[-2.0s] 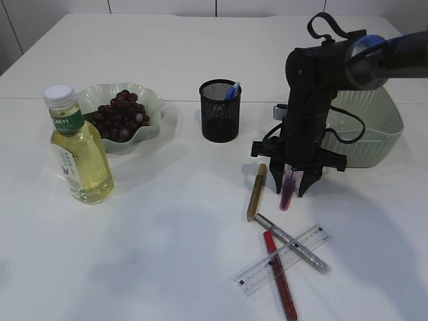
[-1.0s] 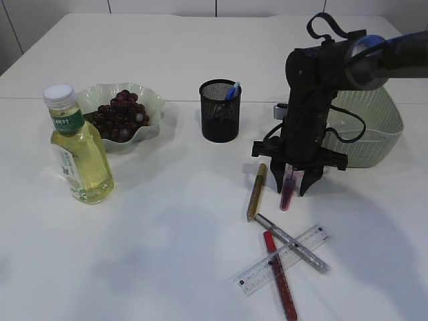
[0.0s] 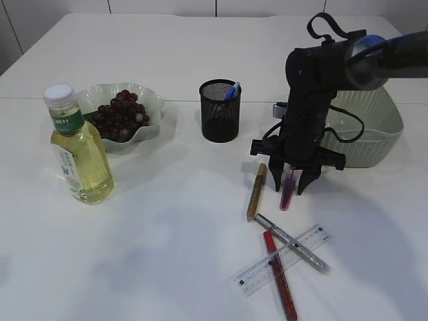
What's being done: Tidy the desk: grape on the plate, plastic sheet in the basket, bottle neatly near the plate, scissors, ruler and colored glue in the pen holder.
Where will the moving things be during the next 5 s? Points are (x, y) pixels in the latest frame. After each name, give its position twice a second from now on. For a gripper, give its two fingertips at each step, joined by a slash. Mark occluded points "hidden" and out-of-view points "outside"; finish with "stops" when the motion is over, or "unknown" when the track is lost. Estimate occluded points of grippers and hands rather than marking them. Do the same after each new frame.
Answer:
pink scissors: (290, 182) (290, 182) (290, 182) (290, 182) (290, 182) (290, 184) (290, 186) (288, 179) (284, 158) (284, 138) (286, 120)
robot's right gripper: (278, 188)/(298, 191) (278, 188)/(298, 191) (277, 188)/(297, 192) (277, 189)/(297, 192) (280, 190)/(293, 192) (283, 192)/(294, 194) (285, 195)/(295, 196) (283, 184)/(293, 184) (282, 167)/(292, 166) (279, 149)/(289, 147) (283, 130)/(293, 128)

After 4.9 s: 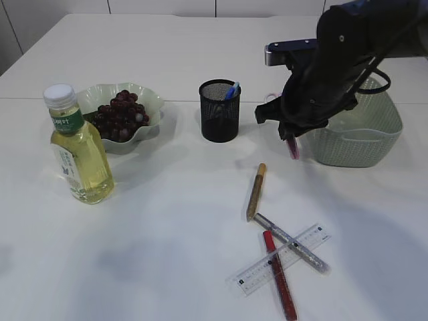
pink scissors: (286, 126) (274, 77) (249, 31) (228, 26) (214, 40) (213, 54) (213, 67) (213, 70) (217, 70) (218, 70) (219, 75)
robot's right gripper: (283, 136)/(293, 134) (268, 90)/(278, 88) (249, 32)/(259, 30) (222, 43)/(231, 41) (210, 55)/(219, 53) (208, 70)/(216, 68) (208, 72)/(216, 70) (209, 73)/(217, 71) (215, 73)/(223, 70) (215, 73)/(223, 70) (216, 76)/(225, 73)

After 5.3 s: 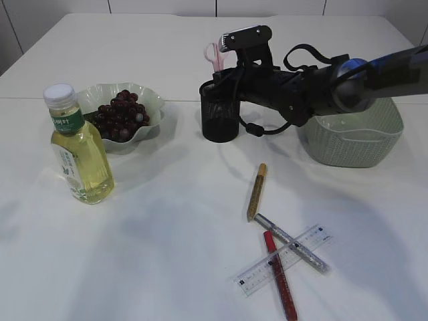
pink scissors: (221, 82) (223, 107) (223, 107) (223, 107) (223, 107) (223, 107) (223, 107) (223, 107) hidden hidden hidden
robot's left gripper: outside outside outside outside outside outside (55, 130)/(75, 140) (200, 160)/(220, 175) (250, 214)/(276, 238) (256, 242)/(281, 267) (264, 245)/(289, 271)
robot's right gripper: (217, 80)/(227, 76) (216, 82)/(229, 77) (230, 57)/(243, 54) (270, 73)/(286, 71) (274, 114)/(305, 112) (282, 127)/(315, 125) (362, 137)/(402, 131) (424, 104)/outside outside outside outside

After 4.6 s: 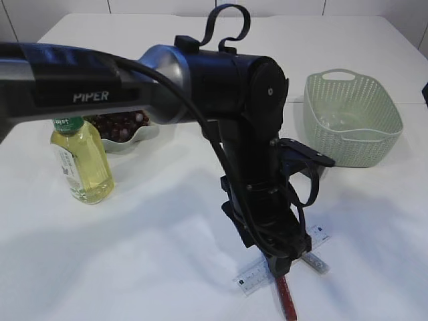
clear plastic ruler: (283, 260) (283, 260) (283, 260) (288, 258) (292, 257) (292, 257) (292, 257) (292, 258) (292, 257) stops
red glitter glue pen: (280, 276) (280, 276) (280, 276) (284, 279) (287, 282) (287, 282) (286, 282) (284, 283) (282, 282) (280, 280) (278, 279)
robot's left gripper: (256, 245)/(280, 271) (267, 242)/(292, 267) (268, 250)/(293, 275) (269, 254)/(293, 279) (272, 251)/(297, 276) (277, 253)/(303, 277) (268, 246)/(296, 268) (273, 257)/(301, 281) (273, 256)/(298, 279) (276, 257)/(292, 271) (275, 258)/(290, 271)

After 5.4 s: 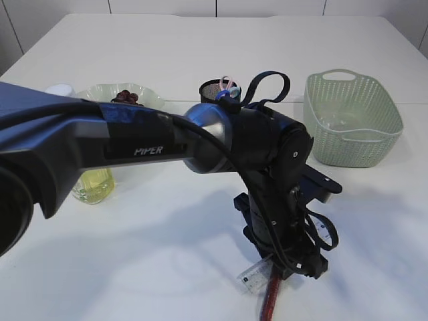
clear plastic ruler: (287, 256) (290, 244) (290, 240) (289, 236) (276, 218) (255, 191) (249, 150) (251, 100) (230, 52) (231, 16) (231, 24)
robot's left gripper: (270, 258)/(285, 273) (277, 247)/(293, 260) (271, 251)/(286, 265) (278, 237)/(294, 251) (273, 234)/(289, 247) (248, 200)/(265, 209) (233, 162)/(249, 168) (239, 107)/(255, 113) (219, 61)/(235, 64) (228, 20)/(243, 24) (226, 35)/(241, 38)

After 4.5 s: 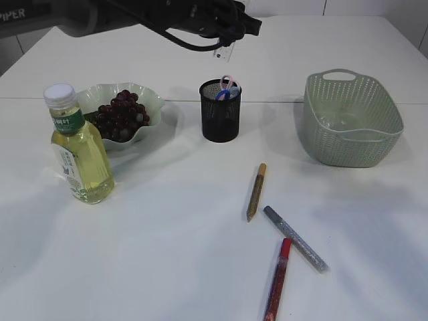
clear plastic ruler: (231, 15) (231, 25) (230, 35) (230, 43) (231, 43) (231, 44) (231, 45) stops
robot's left gripper: (229, 21)/(244, 24) (226, 36)/(240, 39) (227, 48)/(241, 50) (227, 49)/(240, 51) (227, 48)/(241, 52) (227, 49)/(241, 52) (226, 53)/(239, 56) stops

